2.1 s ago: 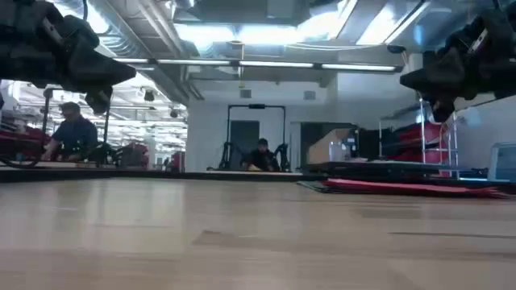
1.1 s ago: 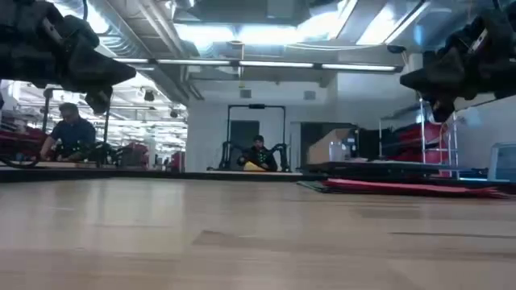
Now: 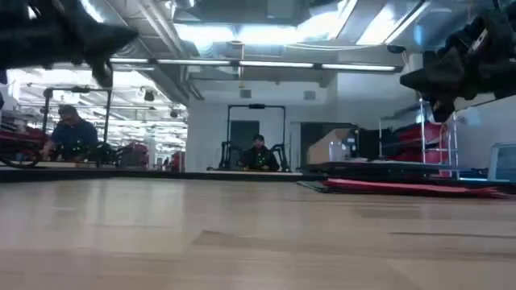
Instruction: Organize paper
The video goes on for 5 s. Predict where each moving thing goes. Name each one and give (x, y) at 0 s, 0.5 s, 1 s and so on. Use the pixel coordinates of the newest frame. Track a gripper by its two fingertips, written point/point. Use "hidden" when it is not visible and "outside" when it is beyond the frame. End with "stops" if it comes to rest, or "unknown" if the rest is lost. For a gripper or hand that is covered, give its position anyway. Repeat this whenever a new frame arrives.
left gripper: (138, 35)/(138, 31) (185, 54)/(184, 50) (247, 85)/(246, 79) (282, 137)/(284, 129) (303, 180)/(307, 171) (326, 179)/(318, 172) (327, 180)/(322, 172) (321, 186)/(325, 177) (322, 189)/(327, 180) (328, 189)/(328, 180) (328, 184)/(326, 174)

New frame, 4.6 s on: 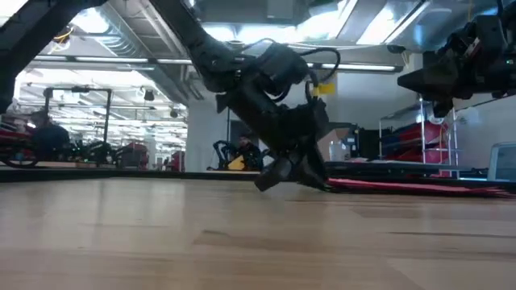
red paper sheet: (403, 184) (401, 183) (361, 179) (306, 173) (251, 168) (217, 162) (191, 157) (173, 152) (198, 161) (201, 178) (203, 184)
left gripper: (329, 189)/(328, 180) (328, 183)/(326, 173) (287, 176)/(287, 168) (231, 169)/(233, 163) (175, 162)/(178, 158) (135, 163)/(139, 160) (100, 168)/(106, 165) (76, 171)/(82, 167) (99, 164)/(108, 159) (126, 162)/(133, 158) (179, 159)/(183, 157)

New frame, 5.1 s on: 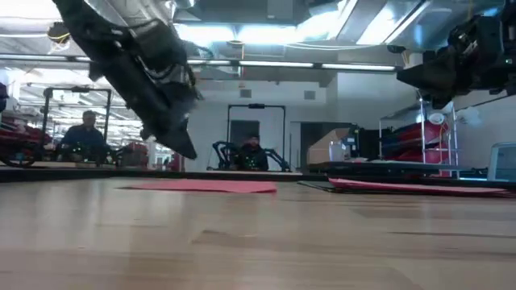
red paper sheet: (203, 185) (195, 185) (175, 185) (155, 184) (147, 184) (144, 184) (136, 184) (121, 184) (114, 183) (107, 182) (106, 182)
left gripper: (193, 159)/(196, 156) (183, 180)/(187, 178) (162, 184)/(167, 183) (145, 183)/(149, 183) (143, 175)/(147, 174) (133, 172)/(138, 171) (95, 189)/(101, 188) (70, 188)/(77, 187) (36, 186)/(44, 185) (2, 184)/(10, 183) (0, 183)/(3, 182)

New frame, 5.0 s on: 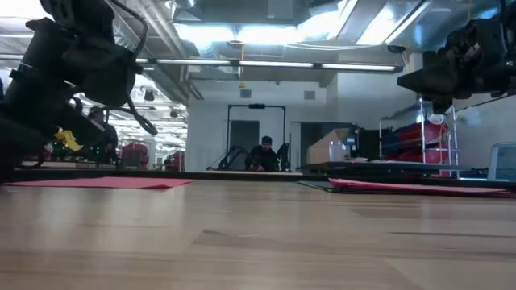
left gripper: (0, 183)/(3, 182) (17, 184)/(25, 183) (73, 180)/(79, 180) (115, 181)/(120, 180) (125, 183)/(130, 182) (125, 182)/(130, 181) (126, 182)/(131, 181) (128, 182)/(133, 181) (158, 164)/(161, 163) (214, 142)/(218, 139) (270, 130)/(275, 124)
right gripper: (397, 83)/(397, 79) (397, 83)/(397, 79) (397, 83)/(397, 79) (397, 83)/(397, 79) (397, 83)/(397, 79) (397, 83)/(397, 79) (397, 83)/(397, 79) (397, 83)/(397, 79) (397, 83)/(397, 79) (397, 70)/(398, 66) (397, 59)/(398, 55)

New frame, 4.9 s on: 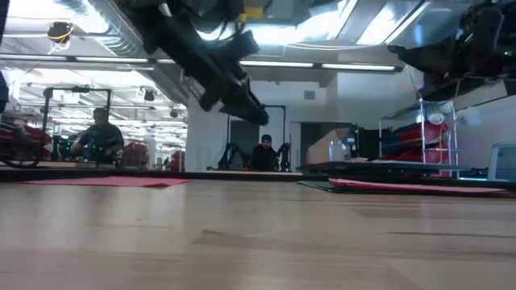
pink paper sheet: (407, 186) (407, 186) (407, 186) (407, 186) (407, 186) (408, 185) (408, 185) (402, 186) (336, 184) (269, 181) (201, 182)
left gripper: (262, 124)/(267, 119) (303, 155)/(305, 142) (322, 170)/(324, 156) (326, 176)/(328, 165) (330, 180)/(334, 171) (337, 179)/(339, 168) (337, 180)/(337, 173) (322, 184)/(327, 179) (256, 167)/(262, 163) (191, 150)/(197, 148) (119, 137)/(124, 136)
right gripper: (397, 57)/(398, 53) (396, 65)/(397, 61) (396, 68)/(396, 64) (395, 69)/(396, 65) (395, 70)/(396, 66) (394, 71)/(395, 67) (394, 73)/(395, 69) (394, 77)/(395, 72) stops

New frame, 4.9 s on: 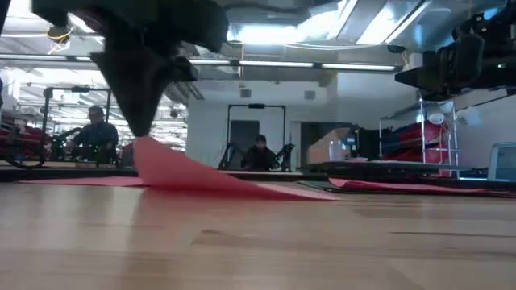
pink paper sheet: (216, 180) (142, 189) (73, 199) (36, 202) (29, 198) stops
left gripper: (139, 136)/(145, 135) (40, 141)/(41, 141) outside outside outside outside outside (0, 195)/(2, 192) outside outside outside

